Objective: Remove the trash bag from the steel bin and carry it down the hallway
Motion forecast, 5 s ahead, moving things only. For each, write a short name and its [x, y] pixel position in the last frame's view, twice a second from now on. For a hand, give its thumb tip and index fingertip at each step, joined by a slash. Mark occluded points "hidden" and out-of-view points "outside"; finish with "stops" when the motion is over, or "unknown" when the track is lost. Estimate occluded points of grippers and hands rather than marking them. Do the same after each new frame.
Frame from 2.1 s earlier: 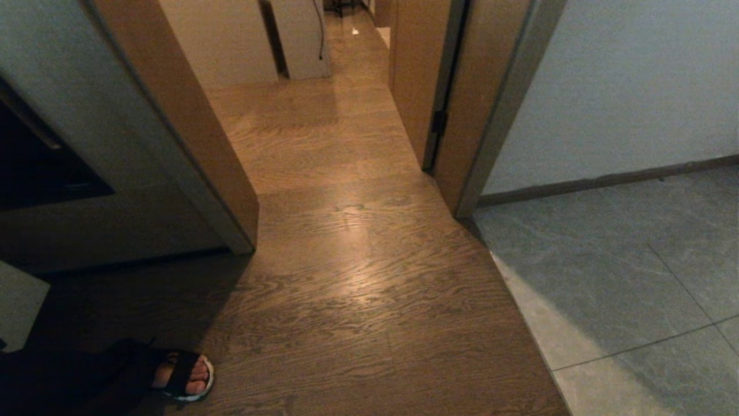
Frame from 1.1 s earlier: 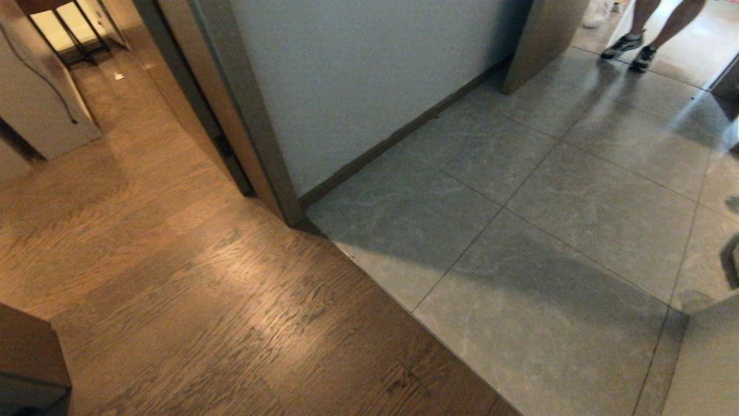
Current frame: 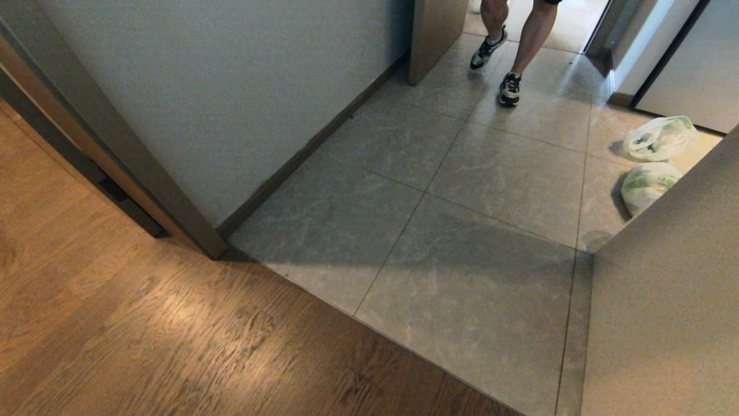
dark smartphone: hidden hidden hidden hidden [67, 40] [88, 55] hidden hidden hidden hidden hidden
human hand: outside outside outside outside [39, 46]/[80, 62] [71, 71]/[103, 80] outside outside outside outside outside

